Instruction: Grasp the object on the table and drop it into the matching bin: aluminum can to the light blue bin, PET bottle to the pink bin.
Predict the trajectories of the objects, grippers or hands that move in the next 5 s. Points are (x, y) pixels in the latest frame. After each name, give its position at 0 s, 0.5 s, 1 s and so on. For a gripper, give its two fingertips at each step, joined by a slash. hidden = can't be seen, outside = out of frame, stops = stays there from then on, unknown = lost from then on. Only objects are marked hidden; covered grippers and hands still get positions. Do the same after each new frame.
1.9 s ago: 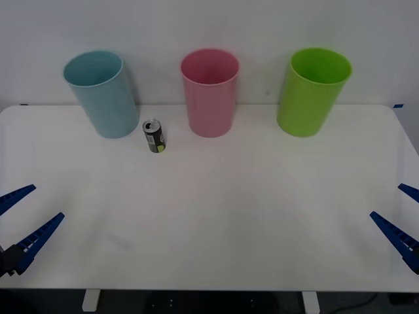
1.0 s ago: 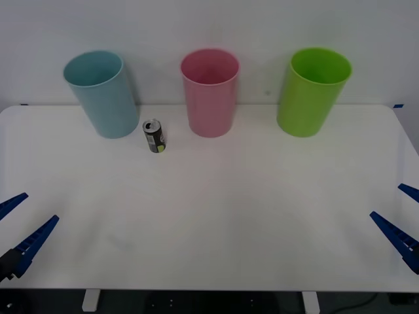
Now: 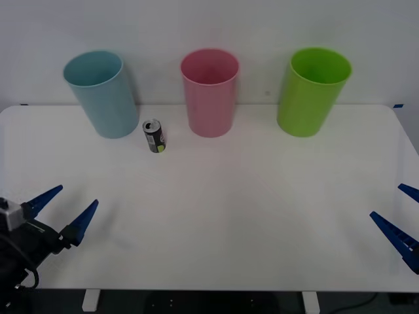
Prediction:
left gripper: (62, 186)/(97, 201) (80, 178)/(115, 189) (97, 169)/(132, 176) (115, 160)/(149, 164) (125, 150)/(159, 153) (133, 140)/(167, 142) (140, 132)/(172, 134) (143, 130)/(175, 131) (146, 130)/(170, 132) (147, 130)/(165, 132) (142, 129)/(161, 130)

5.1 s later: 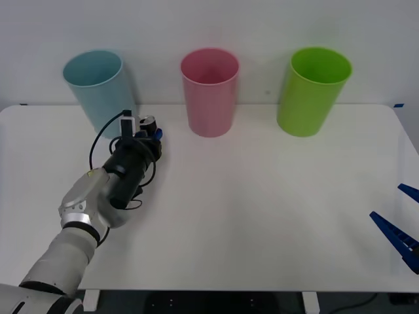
black aluminum can: (150, 133) (126, 132) (97, 123) (71, 99) (52, 64) (53, 46) (74, 39) hidden hidden hidden hidden
left gripper: (141, 128)/(160, 130) (115, 126)/(136, 126) (86, 116)/(109, 115) (61, 95)/(85, 92) (41, 61)/(67, 57) (42, 43)/(68, 39) (62, 35)/(88, 33) (66, 32)/(96, 32) (70, 28)/(104, 30) (75, 26)/(112, 28) (91, 30)/(127, 31)

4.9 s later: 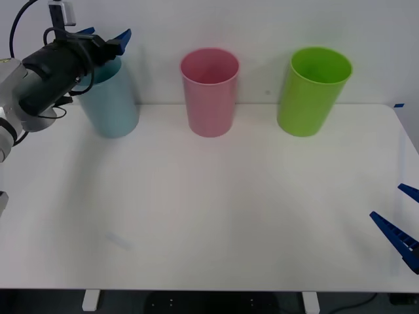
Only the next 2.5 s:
left gripper: (94, 28)/(130, 29) (74, 43)/(107, 45) (47, 65)/(78, 75) (26, 95)/(55, 115) (14, 126)/(43, 155) (25, 156)/(51, 188)

